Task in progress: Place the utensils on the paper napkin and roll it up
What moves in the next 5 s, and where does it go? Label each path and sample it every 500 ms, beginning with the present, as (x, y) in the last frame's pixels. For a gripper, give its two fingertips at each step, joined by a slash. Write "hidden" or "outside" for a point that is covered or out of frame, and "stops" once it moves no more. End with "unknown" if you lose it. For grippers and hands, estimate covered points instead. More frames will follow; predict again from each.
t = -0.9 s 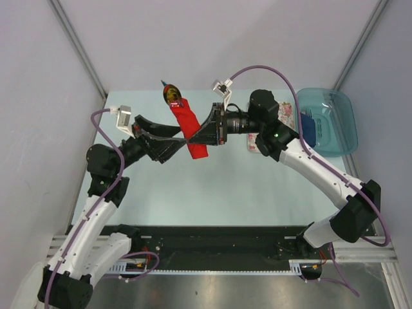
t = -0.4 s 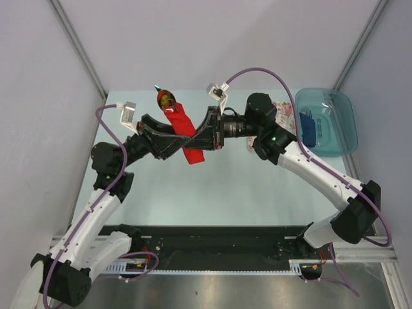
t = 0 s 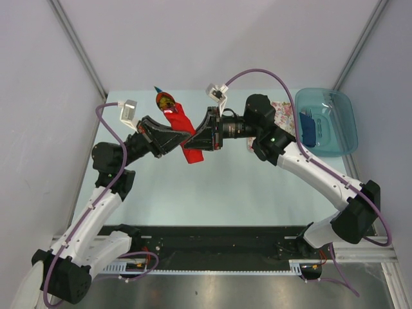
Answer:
red napkin roll with utensils: (181, 127) (180, 124) (177, 117) (176, 114) (179, 111) (229, 110) (299, 112) (312, 120) (307, 123) stops
robot's left gripper: (190, 132)/(190, 132) (189, 128)/(189, 128) (187, 120)/(187, 120) (185, 118)/(185, 118) (184, 116)/(185, 119) (182, 128)/(189, 138) (184, 137)/(193, 147) (185, 140)/(194, 149) stops
robot's right gripper: (183, 146)/(183, 144) (188, 142)/(190, 132) (192, 131)/(196, 121) (183, 132)/(185, 128) (185, 129)/(185, 129) (256, 103)/(256, 103) (321, 118)/(321, 118) (314, 129)/(314, 129) (307, 132)/(307, 132) stops

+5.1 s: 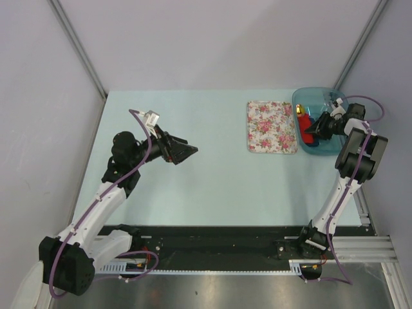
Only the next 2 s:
robot's left gripper: (187, 142)/(197, 148) (187, 141)/(197, 147) (187, 141)/(197, 148) (182, 143)/(193, 147) (156, 131)/(173, 133)
robot's right gripper: (305, 132)/(309, 134) (305, 130)/(310, 134) (305, 126)/(313, 131) (305, 111)/(320, 116) (258, 124)/(273, 123)

